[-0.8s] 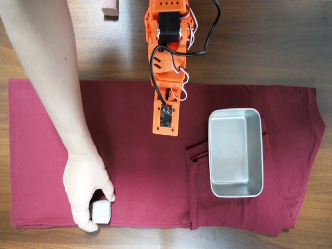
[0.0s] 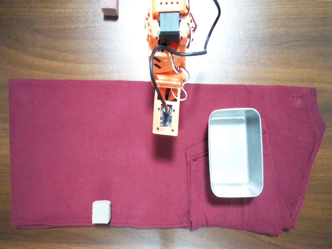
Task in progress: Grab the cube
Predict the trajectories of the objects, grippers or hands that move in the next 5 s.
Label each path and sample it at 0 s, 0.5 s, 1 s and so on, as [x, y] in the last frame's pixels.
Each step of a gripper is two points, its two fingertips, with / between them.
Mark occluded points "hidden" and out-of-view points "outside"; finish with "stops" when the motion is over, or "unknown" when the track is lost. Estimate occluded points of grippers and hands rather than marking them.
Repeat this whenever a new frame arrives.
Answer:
light gray cube: [102, 212] [102, 212] [102, 212] [102, 212] [102, 212] hidden hidden hidden hidden hidden [220, 129]
orange robot gripper: [164, 100]/[169, 100] [164, 100]/[169, 100] [151, 123]/[165, 124] [124, 162]/[151, 169] [87, 203]/[114, 221] [93, 206]/[111, 216] [106, 201]/[126, 207] [172, 166]/[174, 168] [233, 146]/[204, 147] [194, 120]/[184, 120] [163, 99]/[168, 99]

